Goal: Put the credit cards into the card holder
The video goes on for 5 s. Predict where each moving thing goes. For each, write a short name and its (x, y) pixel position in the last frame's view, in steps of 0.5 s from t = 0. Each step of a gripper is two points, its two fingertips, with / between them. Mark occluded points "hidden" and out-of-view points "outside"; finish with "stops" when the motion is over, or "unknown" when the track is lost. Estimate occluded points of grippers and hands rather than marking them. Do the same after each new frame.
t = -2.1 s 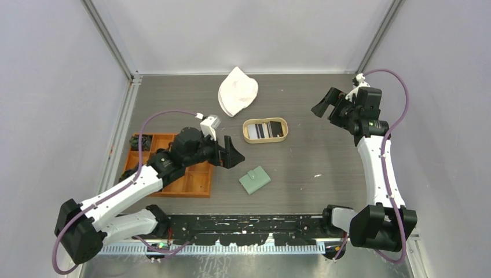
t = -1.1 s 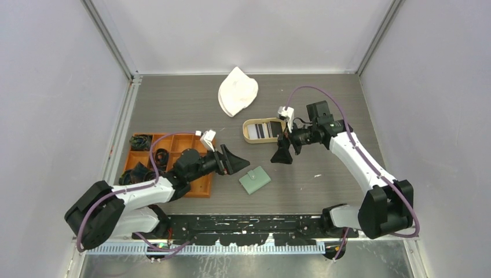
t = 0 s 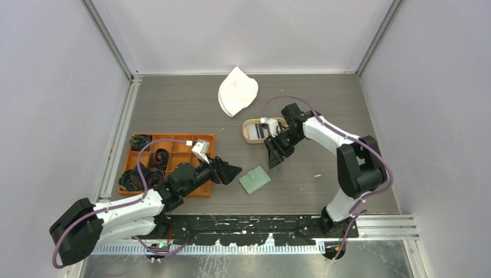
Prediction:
green card holder: (255, 180) (253, 181) (252, 183) (257, 182) (259, 184) (259, 185) (259, 184) (263, 186) stops
robot's left gripper: (229, 163)/(241, 168) (237, 167)/(244, 170) (233, 175)/(244, 178) (231, 180)/(240, 186) (238, 178)/(248, 192) (253, 184)/(256, 192) (255, 191)/(256, 192) (260, 191)/(261, 191) (262, 194)/(264, 194) stops
robot's right gripper: (270, 167)/(275, 162) (259, 178)/(264, 175) (260, 177)/(260, 177) (265, 177)/(265, 177) (266, 182)/(266, 182) (267, 183)/(267, 183) (269, 178)/(268, 170) (271, 187)/(266, 175) (267, 189)/(263, 179) (264, 188)/(262, 181) (262, 179)/(262, 179)

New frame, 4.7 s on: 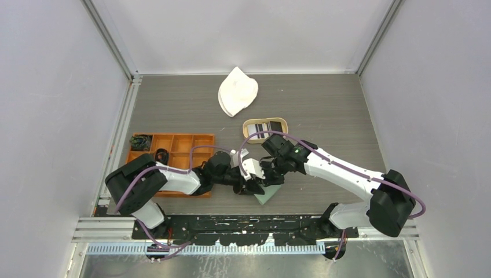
robot's left gripper: (263, 194)/(264, 193) (256, 197)/(258, 197) (240, 187)/(251, 193) (230, 174)/(241, 186) (238, 179)/(249, 195) (247, 178)/(253, 186) (245, 174)/(245, 174) (252, 179)/(253, 179) stops
robot's right gripper: (264, 185)/(263, 183) (262, 177)/(262, 177) (264, 172)/(264, 172) (264, 175)/(264, 175) (265, 176)/(265, 176) (265, 175)/(265, 175) (269, 168)/(269, 157) (272, 194)/(266, 179) (270, 196)/(263, 180) stops

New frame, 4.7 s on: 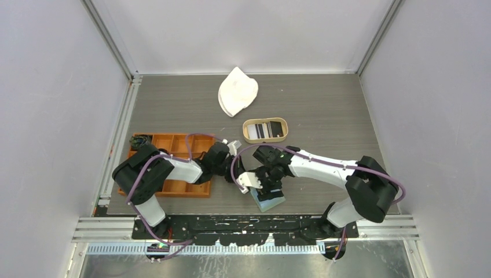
green card holder: (265, 194) (265, 193) (265, 192) (265, 186) (263, 172) (261, 165) stops
robot's left gripper: (251, 181)/(251, 181) (251, 181)/(251, 181) (251, 180)/(252, 180) (245, 171)/(251, 171) (238, 171)/(244, 172) (243, 173)/(249, 173) (252, 167)/(255, 167) (258, 164)/(261, 164) stops
robot's right gripper: (269, 199)/(262, 183) (269, 202)/(261, 182) (268, 198)/(263, 186) (264, 183)/(263, 180) (264, 167)/(265, 165) (261, 160)/(262, 160) (259, 160)/(261, 161) (260, 160)/(265, 160) (270, 156)/(275, 149) (268, 176)/(272, 158) (271, 179)/(272, 158)

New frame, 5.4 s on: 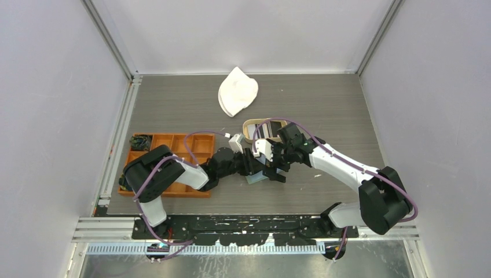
robot's left gripper: (261, 165)/(265, 166) (260, 167)/(264, 167) (254, 163)/(259, 164) (236, 162)/(251, 167) (238, 175)/(247, 176) (243, 170)/(251, 171) (245, 169)/(251, 169) (241, 170)/(247, 170) (236, 170)/(242, 171) (237, 173)/(243, 174) (240, 171)/(247, 172)
robot's right gripper: (270, 179)/(271, 158) (270, 179)/(271, 158) (269, 180)/(269, 160) (265, 173)/(268, 161) (265, 169)/(268, 165) (264, 166)/(264, 165) (263, 166)/(263, 166) (260, 184)/(260, 165) (261, 178)/(261, 159) (260, 172)/(262, 158) (264, 160)/(268, 150)

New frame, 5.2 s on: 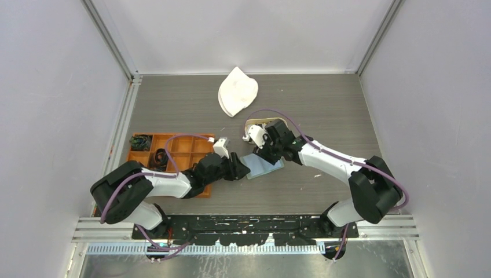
robot's right gripper: (266, 157)/(270, 148) (270, 159)/(272, 156) (267, 166)/(268, 165) (260, 164)/(264, 162) (260, 167)/(264, 165) (259, 167)/(262, 166) (255, 168)/(258, 167) stops

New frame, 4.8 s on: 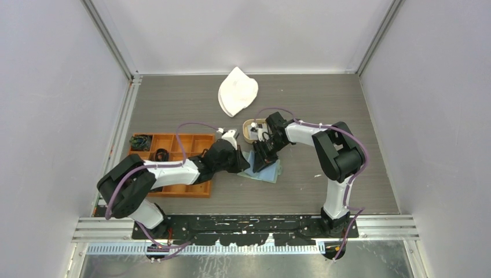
green card holder: (259, 167) (257, 176) (258, 178) (259, 179) (260, 180) (263, 181) stops
robot's left gripper: (248, 165)/(249, 166) (245, 172)/(246, 172) (243, 175)/(249, 176) (243, 174)/(252, 176) (244, 175)/(252, 178) (250, 177)/(255, 178) (256, 174)/(262, 175) (261, 174)/(266, 174) (270, 172)/(278, 172) (266, 165)/(275, 167) (233, 144)/(251, 152)
robot's right gripper: (254, 171)/(257, 171) (256, 165)/(259, 164) (259, 167)/(262, 167) (259, 168)/(261, 167) (259, 168)/(262, 167) (259, 168)/(261, 168) (257, 169)/(260, 168) (263, 155)/(266, 154) (271, 143)/(274, 142) (275, 140)/(278, 137) (272, 113)/(286, 103)

